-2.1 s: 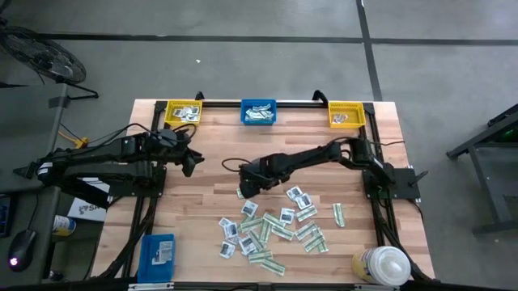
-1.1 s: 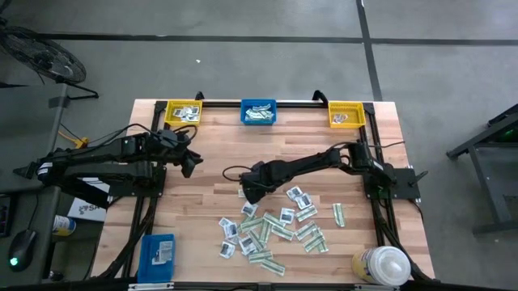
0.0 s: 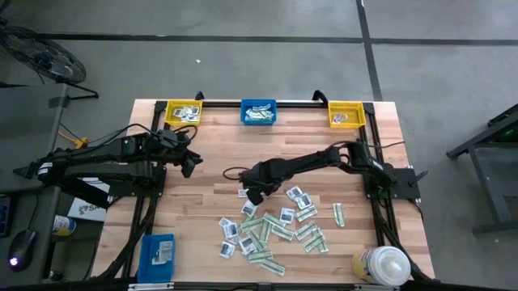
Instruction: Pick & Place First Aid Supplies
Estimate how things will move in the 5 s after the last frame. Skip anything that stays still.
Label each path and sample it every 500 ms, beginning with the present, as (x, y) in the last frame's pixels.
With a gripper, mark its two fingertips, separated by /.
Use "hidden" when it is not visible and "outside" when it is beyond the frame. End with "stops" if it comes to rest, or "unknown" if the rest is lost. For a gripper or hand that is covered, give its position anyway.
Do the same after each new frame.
pale green wrapped bandage: hidden hidden (266, 141) (267, 115) (262, 110) stops
robot's left gripper: (200, 156)/(203, 160) (200, 156)/(203, 160) (200, 155)/(203, 158) (201, 143)/(205, 145) (201, 136)/(205, 138) (202, 136)/(205, 138) (201, 143)/(205, 146) (205, 158)/(207, 161) (217, 177)/(218, 181) (230, 189)/(230, 189) (239, 191)/(239, 191)
robot's right gripper: (273, 197)/(273, 196) (269, 174)/(269, 174) (270, 135)/(270, 135) (268, 105)/(268, 105) (266, 104)/(267, 103) (266, 110)/(271, 105) (272, 127)/(277, 123) (260, 170)/(266, 166) (261, 184)/(267, 180) (269, 176)/(275, 172) (278, 171)/(284, 166)

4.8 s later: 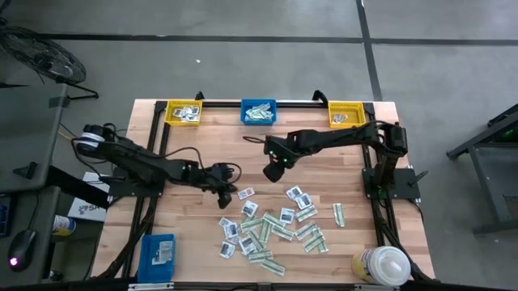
robot's left gripper: (238, 189)/(238, 189) (240, 194)/(240, 194) (240, 193)/(240, 193) (239, 196)/(239, 196) (238, 196)/(238, 196) (238, 195)/(238, 195) (238, 195)/(238, 195) (238, 195)/(238, 195) (238, 195)/(238, 195) (229, 187)/(230, 189) (222, 170)/(222, 172)
robot's right gripper: (276, 172)/(282, 166) (279, 171)/(285, 165) (279, 171)/(285, 165) (275, 178)/(281, 172) (259, 188)/(265, 183) (258, 190)/(264, 188) (256, 194)/(262, 192) (250, 194)/(255, 193) (253, 194)/(254, 194) (256, 192)/(256, 192) (285, 163)/(285, 163)

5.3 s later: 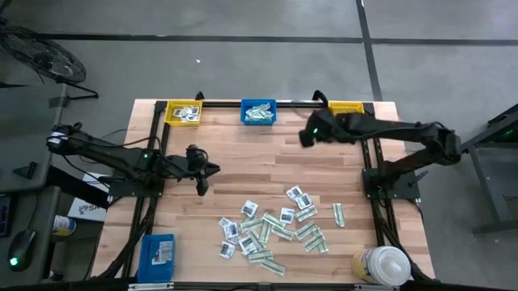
robot's left gripper: (220, 167)/(221, 169) (220, 167)/(221, 169) (220, 167)/(220, 169) (220, 168)/(220, 169) (220, 168)/(220, 170) (220, 171)/(221, 173) (219, 174)/(220, 176) stops
robot's right gripper: (317, 133)/(317, 133) (344, 117)/(344, 117) (345, 119)/(345, 119) (338, 118)/(345, 119) (320, 126)/(328, 126) (305, 152)/(312, 151) (300, 178)/(307, 175) (298, 191)/(305, 187) (299, 194)/(306, 189) (302, 199)/(301, 190) (300, 197)/(297, 189)

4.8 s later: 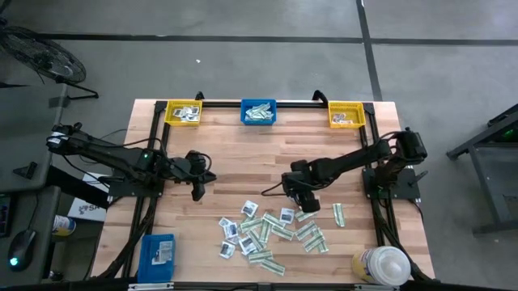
square white and blue packet: hidden hidden hidden hidden (258, 178) (247, 172) (233, 165) (227, 162) stops
robot's left gripper: (216, 176)/(216, 178) (216, 176)/(216, 178) (216, 176)/(216, 178) (216, 176)/(216, 178) (216, 175)/(216, 177) (217, 160)/(218, 162) (219, 155)/(219, 158) (221, 163)/(220, 166) (220, 159)/(220, 165) (227, 156)/(227, 165) (225, 157)/(225, 157)
robot's right gripper: (300, 196)/(298, 187) (300, 199)/(297, 190) (300, 199)/(299, 195) (294, 198)/(294, 198) (271, 185)/(271, 185) (240, 167)/(240, 167) (232, 166)/(232, 166) (231, 164)/(231, 164) stops

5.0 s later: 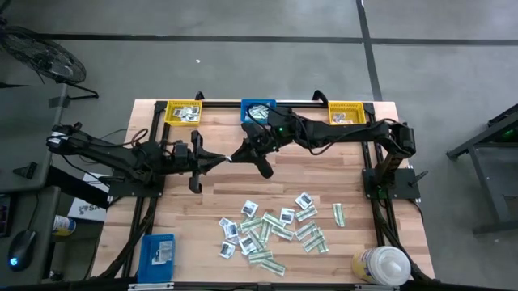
square white and blue packet: (226, 158) (219, 138) (197, 114) hidden hidden hidden hidden (187, 113) stops
robot's left gripper: (225, 157)/(225, 157) (217, 138)/(217, 138) (199, 114)/(199, 114) (188, 112)/(188, 112) (185, 112)/(185, 112) (182, 110)/(185, 109) (192, 108)/(197, 108) (206, 123)/(209, 126) (213, 160)/(214, 165) (226, 182)/(227, 188) (237, 202)/(239, 208)
robot's right gripper: (230, 162)/(230, 162) (233, 144)/(232, 138) (253, 118)/(257, 109) (275, 102)/(280, 94) (283, 93)/(288, 85) (289, 95)/(294, 87) (286, 110)/(290, 103) (276, 147)/(282, 142) (267, 174)/(273, 172) (268, 194)/(275, 194) (262, 207)/(268, 206)

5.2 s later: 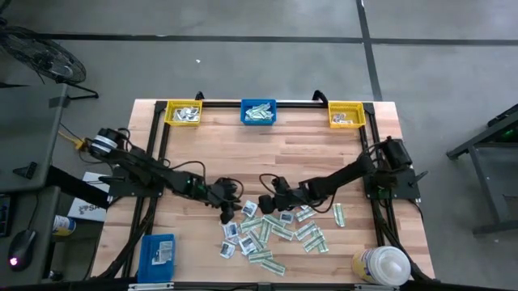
square white and blue packet: (249, 209) (251, 208) (252, 207) (252, 207) hidden hidden hidden hidden hidden hidden (252, 180)
robot's left gripper: (241, 203)/(243, 208) (247, 204)/(249, 210) (244, 201)/(246, 207) (244, 201)/(246, 207) (244, 201)/(247, 207) (244, 201)/(247, 207) (244, 201)/(247, 207) (244, 201)/(247, 207) (238, 194)/(240, 201) (240, 183)/(242, 190) (243, 176)/(245, 183)
robot's right gripper: (258, 208)/(265, 206) (259, 207)/(266, 205) (258, 207)/(265, 206) (252, 209)/(258, 208) (250, 212)/(257, 210) (252, 209)/(260, 207) (248, 209)/(256, 208) (253, 207)/(253, 207) (255, 203)/(255, 203) (255, 185)/(255, 185) (255, 182)/(255, 182)

